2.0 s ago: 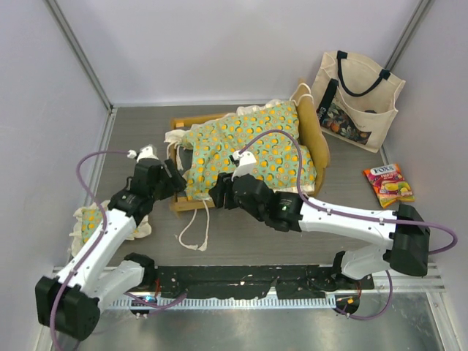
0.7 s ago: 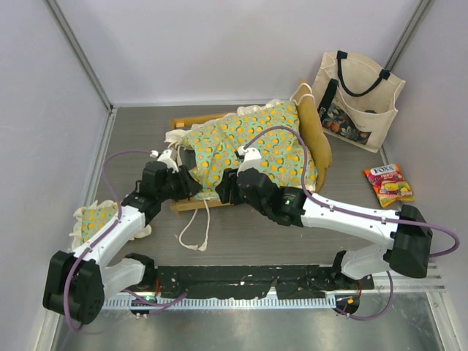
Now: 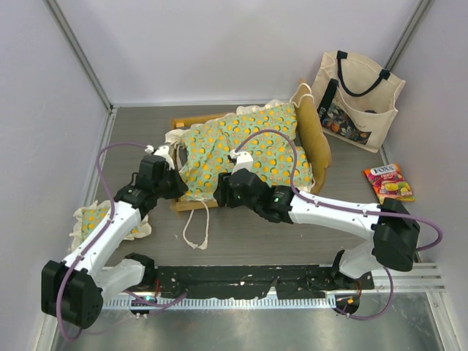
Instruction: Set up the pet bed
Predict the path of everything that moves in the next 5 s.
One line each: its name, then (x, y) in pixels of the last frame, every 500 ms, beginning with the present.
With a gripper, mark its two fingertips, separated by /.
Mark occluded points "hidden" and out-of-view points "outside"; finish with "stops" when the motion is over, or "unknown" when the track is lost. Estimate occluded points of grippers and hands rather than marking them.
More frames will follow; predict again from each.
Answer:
robot's left gripper: (186, 187)/(186, 187) (178, 191)/(193, 188) (154, 197)/(174, 187) (152, 209)/(170, 197) (151, 209)/(169, 197) (153, 210)/(171, 198) (167, 210)/(183, 203) (183, 219)/(197, 215) (194, 215)/(208, 212) (202, 210)/(212, 207) (205, 205)/(206, 205)
robot's right gripper: (215, 195)/(228, 191) (215, 198)/(228, 195) (202, 241)/(214, 233) (187, 247)/(197, 238) (185, 247)/(194, 238) (195, 242)/(195, 242) (198, 240)/(199, 240) (208, 242)/(208, 242) stops

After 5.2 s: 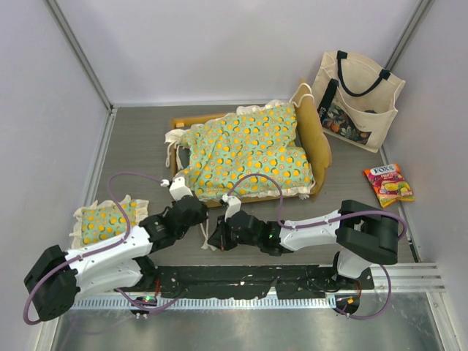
robot's left gripper: (205, 206)/(205, 206) (203, 219)/(203, 219) (194, 217)/(203, 214) (193, 215)/(201, 212) (195, 210)/(195, 210) (194, 211)/(194, 211) (194, 217)/(194, 217) (197, 219)/(197, 219) (193, 221)/(199, 220) (182, 222)/(192, 219) (183, 221)/(190, 218)
robot's right gripper: (209, 241)/(209, 241) (209, 241)/(209, 241) (209, 241)/(209, 241) (209, 241)/(209, 241) (210, 239)/(210, 239) (204, 221)/(204, 221) (200, 210)/(200, 210) (199, 208)/(199, 208) (193, 214)/(194, 214) (190, 217)/(190, 217) (190, 216)/(190, 216)

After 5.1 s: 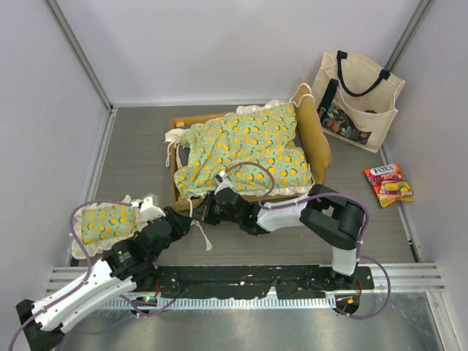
robot's left gripper: (183, 221)/(190, 218) (187, 217)/(193, 214) (193, 213)/(193, 213) (182, 218)/(192, 214) (184, 217)/(194, 213) (186, 216)/(192, 214) (185, 219)/(190, 218) (189, 220)/(191, 219) (191, 219)/(191, 219) (187, 221)/(187, 221) (187, 223)/(187, 223)
robot's right gripper: (190, 216)/(190, 216) (191, 213)/(192, 213) (191, 212)/(192, 212) (190, 214)/(190, 214) (190, 215)/(190, 215) (190, 215)/(190, 215) (191, 215)/(191, 215) (191, 215)/(191, 215) (192, 213)/(194, 214) (208, 209)/(217, 210) (203, 233)/(212, 230)

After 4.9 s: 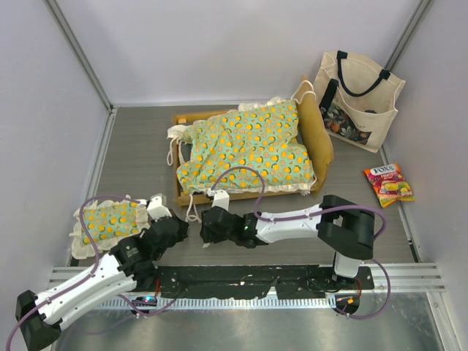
robot's left gripper: (187, 223)/(187, 223) (185, 227)/(185, 227) (181, 228)/(181, 228) (175, 233)/(177, 232) (179, 218)/(196, 214) (181, 222)/(197, 221) (186, 218)/(199, 219) (192, 219)/(198, 219) (194, 221)/(194, 221) (178, 217)/(178, 217) (158, 206)/(158, 206)
robot's right gripper: (202, 233)/(212, 230) (205, 232)/(211, 230) (210, 229)/(211, 229) (224, 219)/(224, 219) (220, 223)/(221, 223) (219, 225)/(219, 225) (219, 226)/(220, 226) (219, 224)/(219, 224) (218, 223)/(219, 223) (221, 212)/(221, 212) (233, 210)/(234, 210)

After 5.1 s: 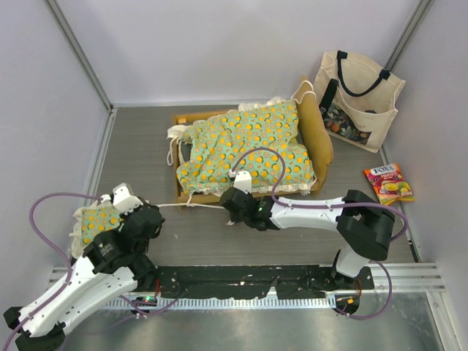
robot's left gripper: (156, 206)/(156, 206) (147, 199)/(147, 199) (171, 201)/(177, 199) (192, 218)/(201, 217) (187, 212)/(199, 210) (198, 208)/(198, 208) (184, 207)/(184, 206) (174, 210)/(174, 210) (170, 203)/(170, 203) (163, 198)/(163, 198) (161, 206)/(176, 202)
robot's right gripper: (235, 209)/(235, 209) (245, 211)/(245, 211) (242, 212)/(243, 211) (237, 210)/(238, 210) (237, 210)/(238, 210) (237, 210)/(237, 210) (233, 205)/(234, 205) (232, 207)/(233, 207) (236, 218)/(236, 217) (237, 220)/(237, 220) (227, 209)/(244, 204)

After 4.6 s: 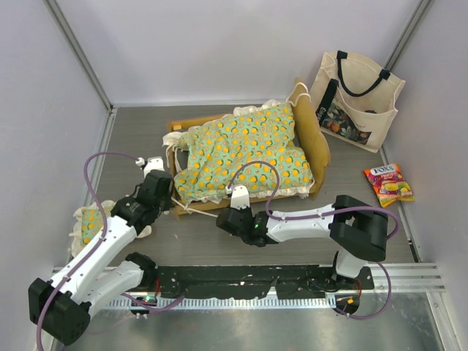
wooden pet bed frame: (249, 151) (249, 151) (249, 151) (244, 152) (239, 153) (236, 155) stops
lemon-print mattress with tie strings: (242, 153) (242, 153) (242, 153) (237, 152) (232, 153) (229, 154) (228, 153) stops
robot's left gripper: (165, 198)/(165, 198) (157, 209)/(176, 203) (161, 177)/(187, 171) (212, 160)/(238, 169) (254, 166)/(274, 185) (277, 180)/(293, 202) (278, 185)/(280, 187) (264, 160)/(264, 160) (250, 158)/(250, 158) (248, 155)/(248, 155) (248, 154)/(248, 154)
robot's right gripper: (235, 221)/(238, 220) (233, 194)/(251, 190) (313, 125)/(334, 131) (314, 142)/(318, 142) (307, 155)/(311, 156) (302, 157)/(309, 158) (303, 156)/(316, 159) (304, 143)/(318, 145) (268, 169)/(280, 166) (271, 174)/(282, 174) (269, 172)/(276, 173)

